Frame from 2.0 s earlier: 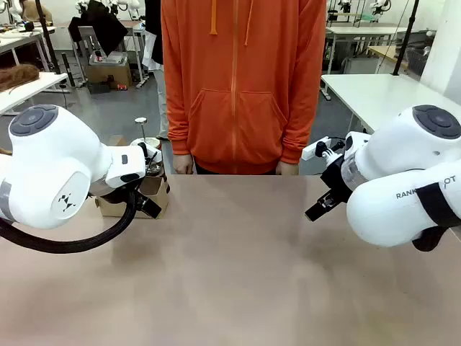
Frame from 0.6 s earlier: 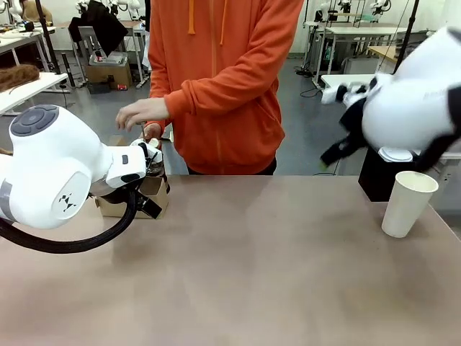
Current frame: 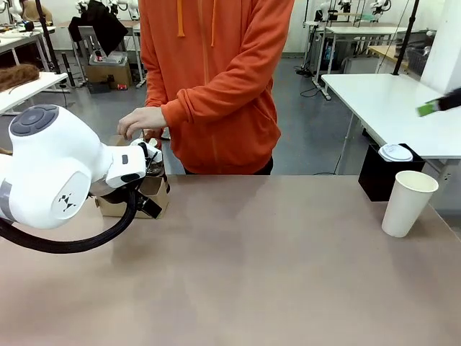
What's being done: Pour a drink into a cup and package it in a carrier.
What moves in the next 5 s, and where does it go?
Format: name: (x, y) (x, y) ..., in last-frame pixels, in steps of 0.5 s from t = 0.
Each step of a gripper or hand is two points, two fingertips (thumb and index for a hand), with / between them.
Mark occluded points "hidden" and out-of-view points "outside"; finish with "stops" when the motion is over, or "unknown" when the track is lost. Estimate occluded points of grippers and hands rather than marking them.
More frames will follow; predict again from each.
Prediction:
glass French press: (149, 163) (149, 163) (149, 163) (149, 163) (149, 163) (149, 163) (149, 163) (153, 146) (159, 103) (169, 98) (180, 103)
white paper cup: (407, 204) (407, 204) (407, 204) (407, 204) (407, 204) (407, 204) (407, 204) (402, 203) (401, 202) (380, 183) (354, 159)
hand on the left: (146, 137)/(148, 144) (146, 138)/(148, 145) (146, 139)/(148, 146) (147, 141)/(149, 149) (147, 143)/(150, 151) (147, 144)/(150, 154) (147, 144)/(150, 154) (149, 120)/(151, 131) (149, 76)/(150, 89) (158, 71)/(157, 84) (169, 75)/(166, 88)
hand on the right: (134, 133)/(119, 135) (135, 136)/(120, 139) (135, 140)/(123, 144) (136, 141)/(122, 141) (129, 125)/(124, 140) (129, 128)/(125, 141) (131, 133)/(124, 138) (137, 118)/(127, 125) (145, 68)/(133, 73) (156, 60)/(145, 66) (167, 62)/(159, 72)
robot's right gripper: (424, 108)/(415, 112) outside (448, 158)/(457, 171) (445, 162)/(454, 175) (440, 177)/(448, 194) (421, 190)/(428, 208) (405, 195)/(412, 213) (387, 197)/(392, 214) (385, 198)/(389, 212) (387, 186)/(389, 200) (336, 155)/(333, 164)

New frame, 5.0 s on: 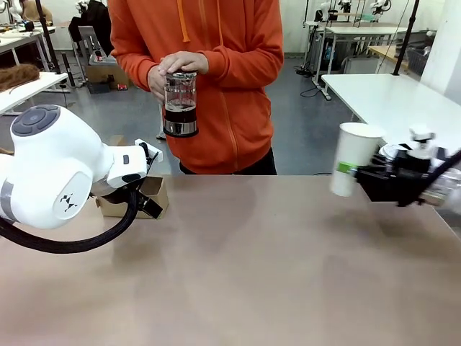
glass French press: (180, 103) (201, 110) (238, 113) (264, 121) (267, 126) (266, 123) (267, 123) (268, 123) (269, 124) (266, 132) (251, 138)
white paper cup: (354, 159) (295, 159) (295, 167) stops
hand on the left: (169, 75)/(166, 88) (189, 81)/(187, 96) (226, 85)/(224, 98) (259, 94)/(255, 105) (274, 100)/(267, 107) (278, 98)/(274, 107) (281, 98)/(277, 107) (285, 98)/(281, 107) (286, 98)/(280, 108) (274, 102)/(266, 112) (240, 107)/(237, 121)
hand on the right: (167, 62)/(159, 72) (185, 68)/(184, 80) (225, 71)/(232, 81) (259, 84)/(273, 92) (274, 93)/(292, 110) (281, 96)/(297, 118) (283, 97)/(298, 121) (285, 98)/(300, 123) (285, 99)/(301, 123) (275, 95)/(290, 117) (239, 93)/(242, 108)
robot's right gripper: (336, 155)/(333, 164) (288, 157)/(279, 164) (289, 164)/(280, 171) stops

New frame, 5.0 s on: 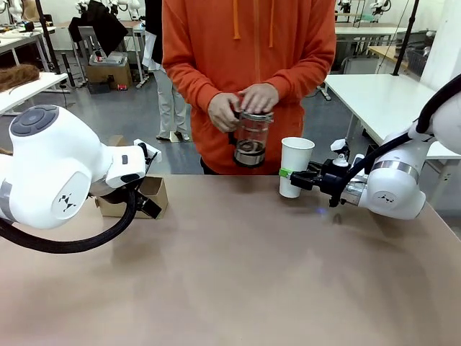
glass French press: (251, 138) (172, 160) (143, 164) stops
white plastic lid: hidden hidden hidden hidden hidden (396, 129) (354, 134) (298, 141) (298, 143) stops
hand on the left: (240, 107)/(237, 121) (174, 130)/(166, 134) (145, 135)/(149, 143) (179, 172)/(174, 176) (208, 168)/(204, 173) (245, 165)/(243, 171) (272, 164)/(275, 179) (287, 164)/(292, 189) (286, 164)/(289, 191) (285, 163)/(286, 193) (203, 169)/(199, 179)
hand on the right: (239, 93)/(242, 108) (204, 105)/(199, 116) (269, 161)/(272, 168) (277, 153)/(279, 159) (349, 146)/(363, 148) (379, 137)/(400, 136) (339, 134)/(356, 137) (284, 136)/(292, 145) (283, 133)/(295, 144) (282, 130)/(298, 142) (283, 150)/(290, 158)

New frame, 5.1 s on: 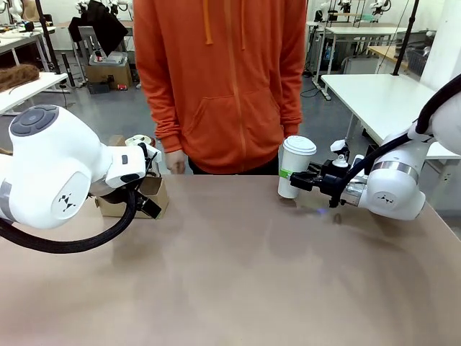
glass French press: (143, 164) (159, 160) (175, 155) (218, 145) (297, 122) (323, 107) hidden hidden hidden hidden hidden
white paper cup: (295, 168) (295, 154) (296, 140) (299, 108) (304, 67) stops
white plastic lid: (300, 145) (301, 129) (302, 112) (305, 73) (309, 20) stops
hand on the left: (183, 171)/(178, 175) (183, 153)/(177, 158) (182, 135)/(176, 141) (213, 121)/(206, 129) (285, 105)/(284, 115) (311, 91)/(310, 99) outside outside outside outside outside
hand on the right: (284, 155)/(287, 161) (286, 137)/(290, 144) (288, 119)/(292, 126) (290, 102)/(295, 110) outside outside outside outside outside outside outside
robot's left gripper: (158, 216)/(133, 200) (158, 216)/(133, 200) (158, 216)/(133, 200) (158, 216)/(134, 200) (158, 216)/(134, 200) (158, 216)/(134, 200) (158, 216)/(134, 200) (155, 193)/(129, 179) (128, 135)/(95, 128) (135, 136)/(103, 132) (125, 144)/(122, 144)
robot's right gripper: (288, 165)/(280, 172) (288, 165)/(280, 172) (287, 161)/(279, 168) (289, 104)/(280, 113) (291, 67)/(280, 75) stops

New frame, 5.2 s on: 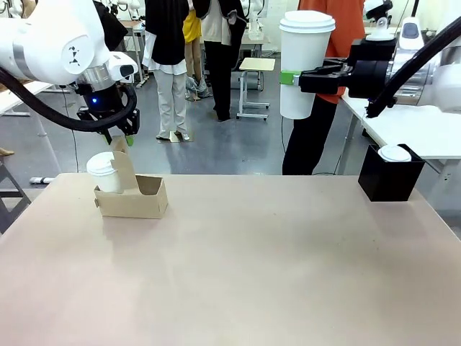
white paper cup: (303, 68) (303, 68) (303, 68) (303, 68) (303, 68) (303, 68) (303, 68) (304, 71) (307, 76) (308, 86) (300, 115)
white plastic lid: (308, 21) (308, 21) (308, 21) (308, 21) (308, 21) (308, 21) (308, 21) (310, 25) (313, 32) (314, 44) (306, 75)
brown cardboard cup carrier: (131, 189) (129, 189) (128, 187) (133, 182) (161, 189) (204, 230) (218, 250) stops
white paper cup with lid: (109, 180) (107, 181) (104, 179) (109, 174) (134, 181) (179, 221) (193, 242) stops
hand on the left: outside outside outside outside outside outside outside outside outside (270, 104)/(266, 108) (248, 104)/(244, 107)
hand on the right: outside outside outside outside (322, 122)/(328, 125) (325, 124)/(331, 126) (323, 126)/(329, 128) (322, 119)/(327, 122) (324, 106)/(328, 110) (321, 96)/(324, 101) (300, 98)/(303, 103)
robot's left gripper: (132, 143)/(111, 142) (123, 146)/(120, 146) (122, 146)/(121, 146) (117, 129)/(116, 129) (153, 132)/(152, 132) (206, 174)/(205, 174) (225, 203)/(224, 203) (226, 203)/(225, 203) (241, 196)/(208, 193) (224, 160)/(192, 151) (157, 154)/(143, 135)
robot's right gripper: (291, 69)/(280, 76) (291, 69)/(280, 76) (291, 69)/(280, 76) (291, 69)/(280, 76) (291, 69)/(280, 77) (291, 69)/(280, 77) (291, 69)/(281, 77) (291, 69)/(281, 77) (291, 70)/(281, 77) (295, 87)/(293, 91) (279, 137)/(286, 148)

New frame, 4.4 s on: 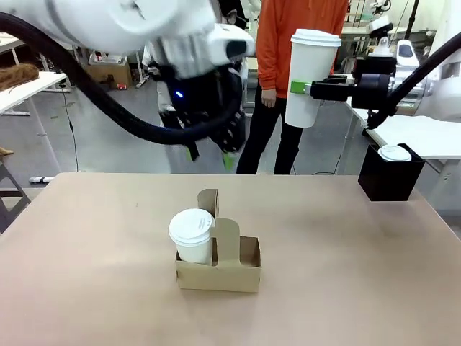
white paper cup: (310, 81) (302, 109) (294, 138) (284, 164) (272, 187) (259, 210) (249, 227) (243, 237) (242, 241) (242, 243) (241, 246)
white plastic lid: (316, 37) (308, 69) (299, 100) (288, 129) (275, 153) (261, 178) (250, 198) (245, 212) (243, 217) (242, 221) (241, 225)
hand on the left: (274, 105)/(270, 108) (253, 104)/(249, 107) (231, 103)/(227, 106) (218, 104)/(214, 108) (218, 110)/(214, 113) (218, 115)/(214, 119) (211, 122)/(208, 126) (196, 133)/(192, 137) (196, 143)/(192, 148) (201, 155)/(197, 160) (207, 167)/(202, 172)
hand on the right: (326, 96)/(328, 101) (304, 98)/(307, 102) (282, 100)/(285, 104) (271, 104)/(274, 107) (274, 111)/(277, 115) (278, 118)/(280, 122) (276, 125)/(278, 128) (264, 130)/(267, 134) (268, 138)/(269, 142) (276, 147)/(277, 152) (285, 156)/(284, 161)
robot's left gripper: (232, 169)/(202, 162) (167, 149)/(149, 133) (152, 161)/(139, 138) (138, 168)/(129, 146) (111, 188)/(109, 164) (108, 193)/(107, 169) stops
robot's right gripper: (295, 82)/(290, 85) (283, 127)/(289, 137) (273, 149)/(280, 161) (260, 166)/(269, 181) (237, 199)/(249, 219) (231, 213)/(243, 233) (228, 225)/(239, 244) (224, 238)/(236, 258) (227, 233)/(242, 257) (243, 216)/(259, 242) (270, 207)/(284, 232)

